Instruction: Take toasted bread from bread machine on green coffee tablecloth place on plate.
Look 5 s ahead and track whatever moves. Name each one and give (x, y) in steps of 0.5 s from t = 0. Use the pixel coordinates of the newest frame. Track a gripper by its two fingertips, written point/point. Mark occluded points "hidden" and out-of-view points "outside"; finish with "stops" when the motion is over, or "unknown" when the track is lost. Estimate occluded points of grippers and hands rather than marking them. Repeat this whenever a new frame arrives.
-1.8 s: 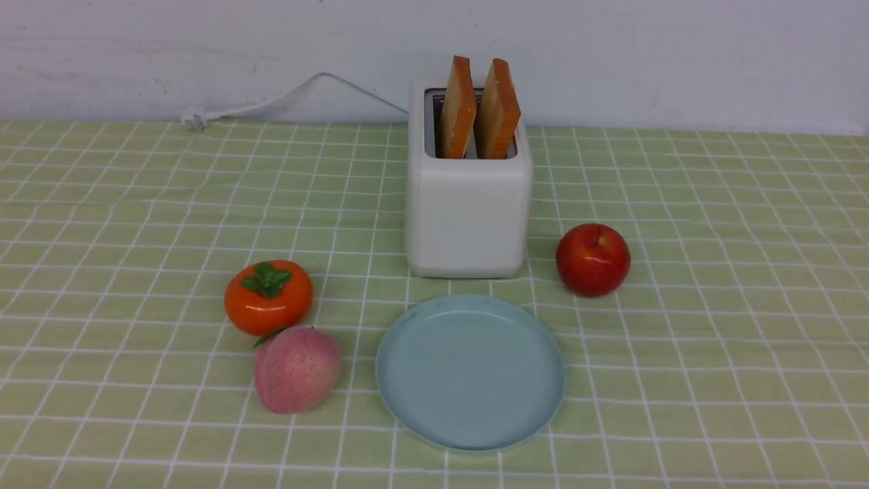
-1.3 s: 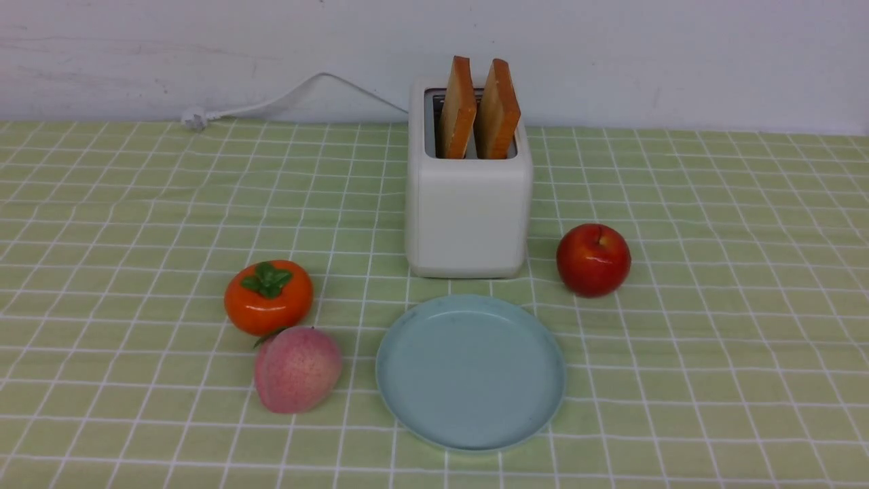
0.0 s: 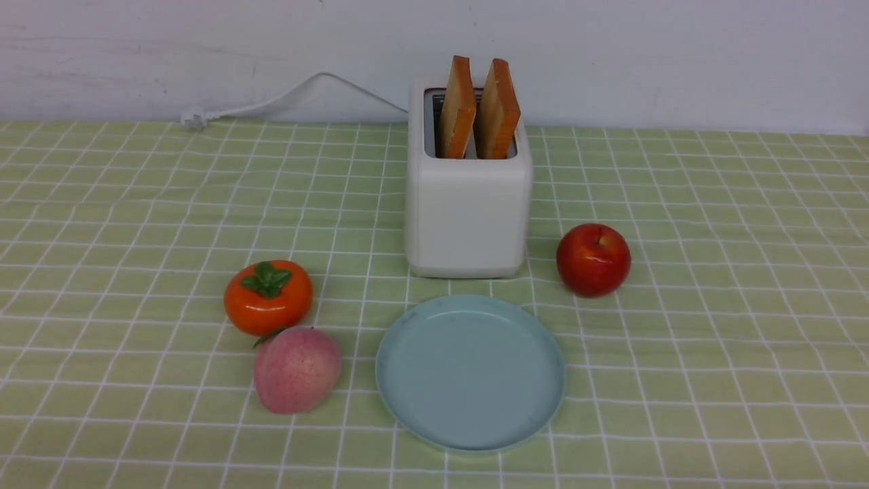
toasted bread slice: (458, 122) (458, 122) (458, 122) (458, 122) (458, 122) (458, 122) (484, 174) (520, 244) (507, 312) (498, 352) (494, 348)
robot's left gripper: outside (4, 353)/(4, 353) (242, 186)/(242, 186) (406, 107)/(445, 110) (463, 94)/(508, 105) (455, 99)/(476, 104) outside (519, 175)/(534, 177) (509, 298)/(521, 299) (498, 292)/(511, 294) (454, 270)/(502, 289)

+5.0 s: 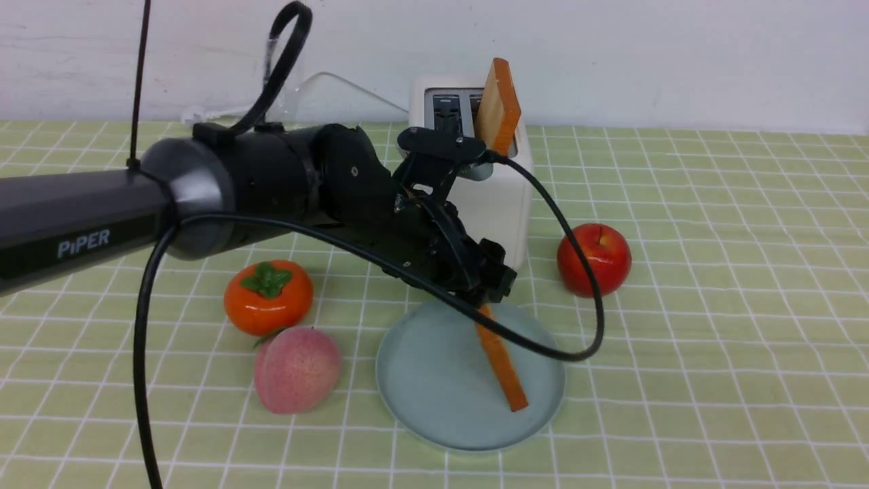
toasted bread slice: (494, 348) (480, 354) (466, 359) (452, 365) stops
toasted bread slice: (496, 124) (496, 124) (496, 124) (496, 124) (496, 123) (496, 122) (496, 122) (497, 120) (505, 117) (511, 52) (505, 174)
robot's left gripper: (454, 270)/(502, 289) (381, 212)/(413, 224) (216, 226)/(216, 226) (79, 434)/(79, 434) stops
robot's right gripper: outside outside (728, 327)/(730, 325) (534, 179)/(543, 176) (480, 107)/(532, 96) (508, 100)/(514, 99) (508, 98)/(513, 97) (484, 114)/(532, 108) (499, 122)/(519, 120) (520, 51)/(533, 50) (527, 114)/(539, 110)

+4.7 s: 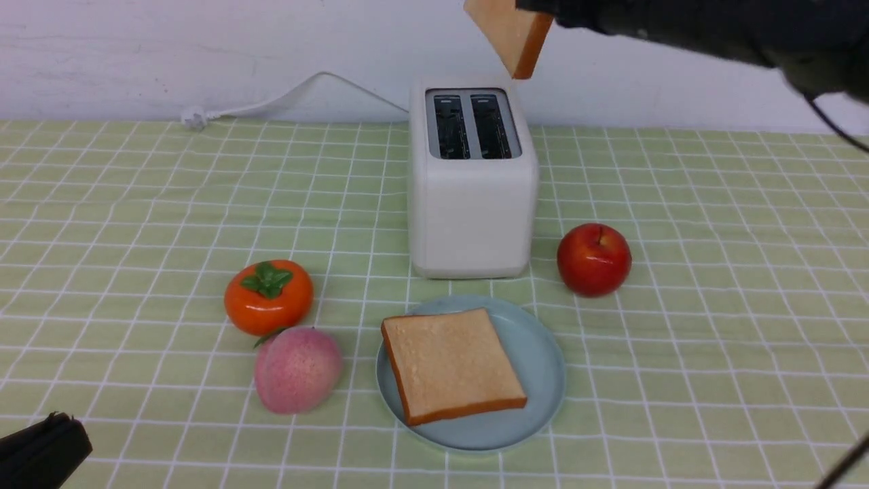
toasted bread slice: (513, 11) (500, 283) (472, 312) (481, 340) (497, 356) stops
robot's left gripper: (79, 434)/(79, 435) (81, 442)/(83, 443) (87, 465)/(89, 466) (87, 466)/(89, 467) (87, 465)/(90, 468) (99, 469)/(99, 469) (100, 472)/(100, 472) (101, 474)/(101, 474) (101, 477)/(102, 478) (101, 477)/(103, 478) (82, 464)/(84, 465)
robot's right gripper: outside (520, 247)/(532, 245) (482, 300)/(492, 301) (503, 312)/(532, 314) (588, 269)/(630, 263) (862, 390)/(863, 389) outside outside outside stops

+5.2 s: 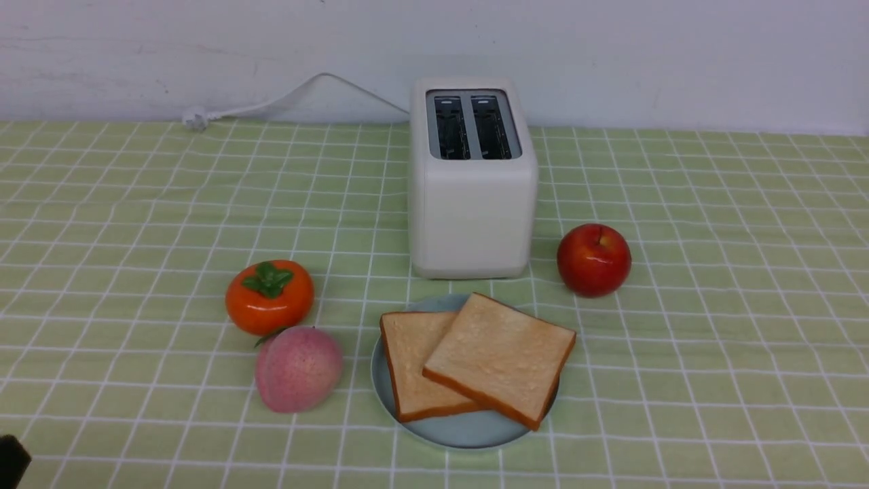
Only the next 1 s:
robot's left gripper: (15, 449)/(16, 449) outside outside

